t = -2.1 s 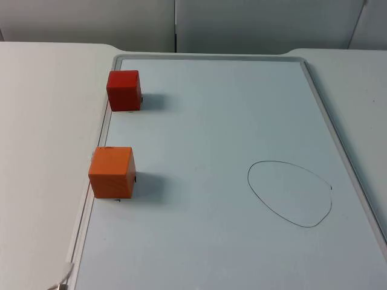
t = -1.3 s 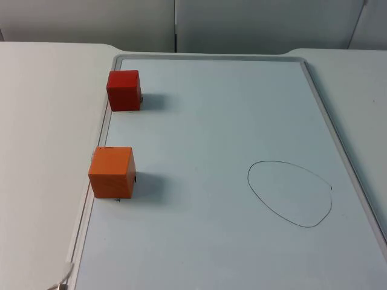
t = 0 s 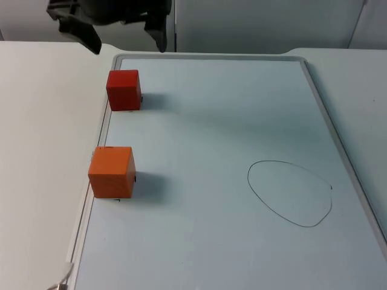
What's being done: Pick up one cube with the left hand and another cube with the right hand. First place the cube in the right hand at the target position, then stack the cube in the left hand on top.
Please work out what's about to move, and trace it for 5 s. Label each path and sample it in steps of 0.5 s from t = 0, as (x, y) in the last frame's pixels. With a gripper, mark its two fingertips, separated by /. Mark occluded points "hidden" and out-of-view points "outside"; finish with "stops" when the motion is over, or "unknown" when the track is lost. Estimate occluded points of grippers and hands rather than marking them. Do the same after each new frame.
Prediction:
red cube: (124, 91) (124, 91) (124, 91) (124, 91) (123, 79) (118, 24) hidden hidden hidden hidden hidden
left gripper: (97, 53)/(162, 51) (97, 85)/(158, 83) (100, 83)/(160, 82) (100, 87)/(157, 86) (106, 80)/(147, 82) (97, 20)/(140, 25) outside outside outside outside outside

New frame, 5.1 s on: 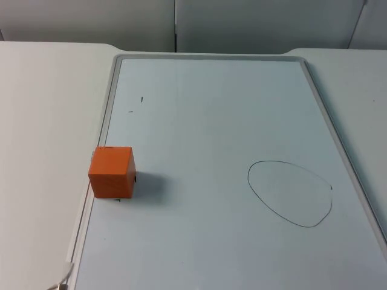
orange cube: (112, 172) (112, 172) (112, 172) (112, 172) (112, 172) hidden hidden hidden (359, 1) (361, 163) (354, 155)
right gripper: outside (123, 170)/(135, 121) (119, 185)/(129, 137) (115, 201)/(123, 152) (109, 205)/(119, 154) outside outside outside (360, 13)/(347, 0) (345, 193)/(351, 144) (336, 175)/(345, 137)

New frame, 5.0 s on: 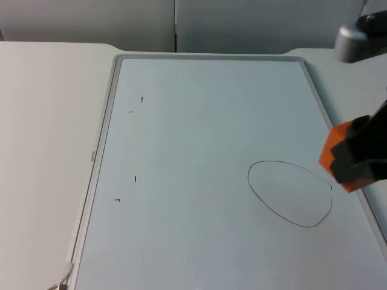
red cube: hidden hidden hidden hidden hidden hidden hidden hidden hidden (311, 121) (309, 136)
orange cube: (354, 155) (298, 188) (299, 187) (300, 185) stops
left gripper: outside outside outside outside outside outside outside outside outside (296, 106)/(327, 136) (297, 121)/(326, 153)
right gripper: (336, 175)/(345, 137) (279, 208)/(285, 175) (281, 206)/(286, 173) (282, 204)/(287, 171) (268, 209)/(287, 166) outside outside outside outside outside outside

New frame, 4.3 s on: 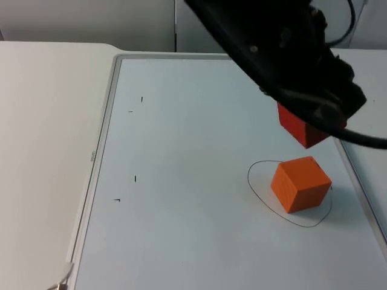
red cube: (311, 115) (310, 130) (309, 145) (308, 154) (308, 156) stops
left gripper: (296, 100)/(327, 129) (297, 115)/(326, 146) (297, 130)/(325, 163) (297, 137)/(328, 173) (297, 132)/(338, 172) (297, 127)/(347, 172) (272, 123)/(323, 165) (231, 120)/(278, 155) (190, 118)/(232, 145) (1, 50)/(53, 144) outside

